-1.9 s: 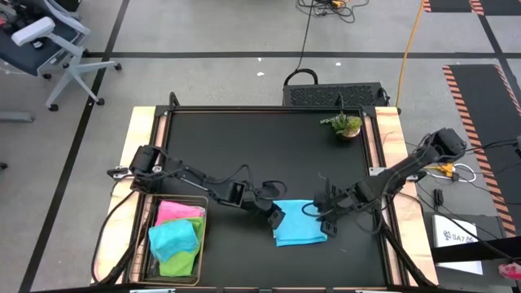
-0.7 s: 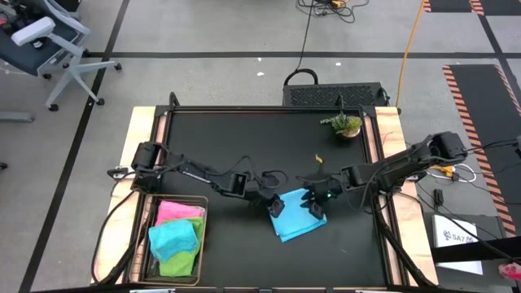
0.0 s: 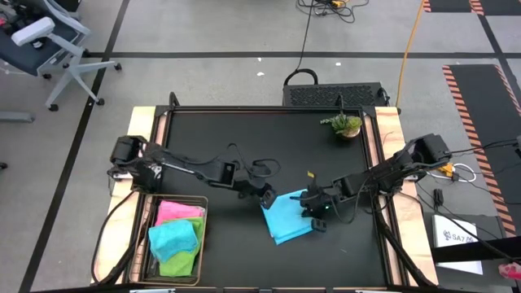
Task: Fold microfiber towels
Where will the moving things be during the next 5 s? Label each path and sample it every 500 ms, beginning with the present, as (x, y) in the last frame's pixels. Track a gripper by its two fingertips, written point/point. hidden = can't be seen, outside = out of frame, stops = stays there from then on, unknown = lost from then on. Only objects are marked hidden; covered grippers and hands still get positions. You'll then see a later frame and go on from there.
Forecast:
light blue microfiber towel: (291, 216) (276, 190) (279, 191) (280, 194) (282, 196) (279, 198) (272, 204) (273, 202) (275, 200) stops
robot's left gripper: (273, 188)/(277, 193) (259, 180)/(263, 185) (261, 174)/(265, 179) (263, 178)/(267, 183) (263, 192)/(266, 197) (267, 202)/(270, 207) (255, 215)/(258, 220) (258, 211)/(261, 215) (263, 210)/(267, 215) (257, 216)/(260, 221) (256, 183)/(260, 189)
robot's right gripper: (303, 217)/(303, 216) (288, 192)/(288, 192) (288, 190)/(288, 190) (289, 201)/(290, 200) (291, 199)/(293, 193) (293, 198)/(294, 193) (296, 196)/(297, 192) (289, 197)/(289, 192) (290, 197)/(291, 192) (290, 190)/(291, 186) (290, 192)/(291, 188)

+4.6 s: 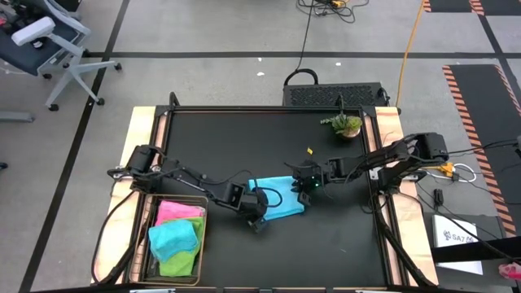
light blue microfiber towel: (276, 199) (276, 199) (276, 199) (276, 199) (277, 199) (278, 199) (279, 203) (270, 197) (270, 197) (270, 197) (262, 177)
robot's left gripper: (257, 216)/(260, 221) (254, 180)/(257, 186) (258, 177)/(261, 182) (258, 173)/(263, 184) (258, 177)/(262, 187) (260, 187)/(262, 194) (263, 197)/(263, 197) (255, 188)/(255, 189) (256, 191)/(256, 191) (256, 188)/(256, 188) (255, 178)/(255, 178)
robot's right gripper: (290, 190)/(291, 186) (292, 194)/(293, 190) (297, 197)/(298, 193) (297, 198)/(298, 194) (296, 197)/(298, 194) (296, 197)/(298, 194) (297, 197)/(298, 194) (297, 198)/(298, 194) (299, 198)/(300, 194) (293, 197)/(293, 194) (296, 197)/(296, 196)

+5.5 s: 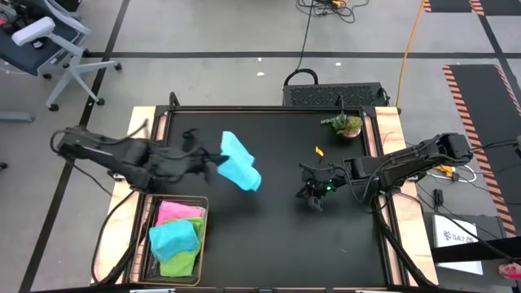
light blue microfiber towel: (239, 162) (209, 183) (187, 201) (184, 221) (184, 216) (184, 232) (187, 230) (188, 233) (186, 237) (182, 235) (181, 237)
robot's left gripper: (230, 158)/(230, 158) (201, 175)/(201, 175) (173, 196)/(173, 196) (180, 220)/(180, 220) (181, 208)/(181, 208) (174, 241)/(174, 241) (186, 237)/(186, 237) (182, 248)/(182, 248) (180, 247)/(180, 247) (170, 239)/(170, 239) (164, 242)/(167, 243)
robot's right gripper: (296, 197)/(296, 196) (296, 196)/(296, 196) (290, 185)/(290, 185) (287, 181)/(287, 180) (288, 189)/(288, 188) (288, 188)/(288, 188) (288, 188)/(288, 188) (287, 188)/(287, 187) (282, 188)/(282, 188) (256, 200)/(256, 200) (259, 197)/(259, 197)

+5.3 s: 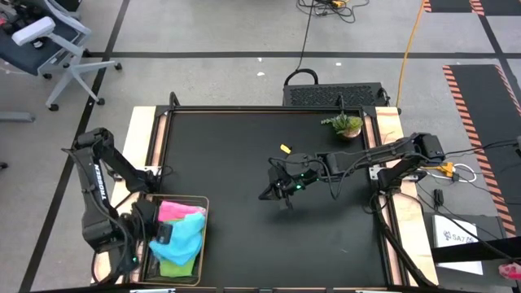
light blue microfiber towel: (180, 238) (179, 238) (179, 239) (178, 239) (184, 222) (187, 235) (187, 235) (187, 235) (193, 234) (221, 230) (237, 222)
wire basket: (173, 240) (173, 240) (173, 240) (173, 239) (172, 225) (179, 236) (179, 236) (179, 236) (184, 235) (208, 227) (226, 219)
pink microfiber towel: (178, 220) (178, 220) (178, 220) (178, 220) (182, 211) (189, 218) (189, 218) (189, 218) (192, 217) (210, 211) (222, 204)
green microfiber towel: (181, 247) (181, 247) (181, 247) (181, 247) (176, 239) (185, 243) (185, 243) (185, 243) (190, 242) (214, 234) (231, 226)
teal microfiber towel: (173, 239) (173, 239) (173, 239) (173, 239) (174, 223) (182, 231) (182, 231) (182, 231) (187, 231) (208, 230) (224, 224)
robot's left gripper: (159, 227)/(166, 229) (167, 204)/(174, 206) (166, 197)/(173, 202) (171, 195)/(175, 201) (181, 184)/(186, 190) (182, 187)/(187, 193) (179, 184)/(181, 192) (180, 181)/(181, 191) (181, 184)/(181, 197) (207, 190)/(208, 193) (227, 176)/(227, 176)
robot's right gripper: (260, 198)/(260, 198) (253, 193)/(253, 193) (239, 200)/(239, 200) (258, 176)/(258, 176) (278, 170)/(278, 170) stops

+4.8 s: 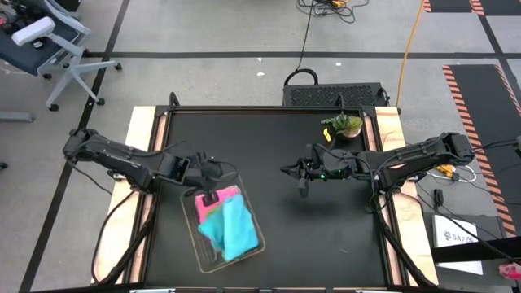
light blue microfiber towel: (238, 227) (236, 217) (234, 216) (236, 215) (243, 209) (250, 204) (254, 200) (255, 200) (257, 196) (264, 184) (271, 175)
wire basket: (222, 223) (230, 214) (230, 212) (232, 211) (238, 207) (244, 203) (248, 201) (249, 200) (251, 196) (260, 184) (268, 175)
pink microfiber towel: (221, 207) (224, 201) (225, 200) (225, 200) (228, 202) (230, 203) (232, 204) (233, 204) (236, 200) (245, 190) (254, 184)
green microfiber towel: (229, 229) (233, 223) (233, 222) (235, 221) (244, 215) (253, 209) (258, 206) (259, 205) (261, 201) (269, 189) (276, 179)
teal microfiber towel: (221, 229) (226, 219) (226, 218) (228, 217) (237, 214) (246, 210) (252, 207) (253, 207) (256, 203) (263, 191) (271, 183)
robot's left gripper: (219, 180)/(219, 181) (228, 168)/(229, 171) (225, 155)/(229, 162) (201, 142)/(203, 144) (197, 143)/(197, 144) (197, 143)/(197, 144) (196, 145)/(196, 145) (194, 186)/(195, 187) (216, 189)/(216, 189) (225, 178)/(226, 178) (230, 173)/(230, 173)
robot's right gripper: (282, 169)/(282, 169) (282, 175)/(282, 175) (284, 191)/(284, 191) (261, 211)/(261, 211) (261, 218)/(261, 218) (273, 188)/(273, 188) (281, 172)/(281, 172) (296, 207)/(296, 207) (289, 203)/(289, 203) (297, 186)/(297, 186) (304, 164)/(304, 164)

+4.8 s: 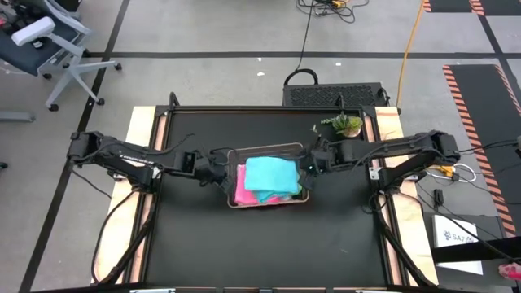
robot's left gripper: (230, 176)/(231, 177) (230, 172)/(231, 172) (226, 171)/(226, 171) (246, 179)/(246, 180) (252, 181)/(251, 187) (251, 177)/(250, 188) (253, 179)/(252, 189) (251, 190)/(251, 191) (252, 188)/(252, 192) (256, 176)/(257, 185) (267, 180)/(268, 184)
robot's right gripper: (303, 168)/(303, 168) (308, 167)/(308, 167) (299, 174)/(299, 174) (296, 177)/(296, 177) (302, 180)/(302, 180) (302, 180)/(302, 180) (303, 176)/(303, 176) stops

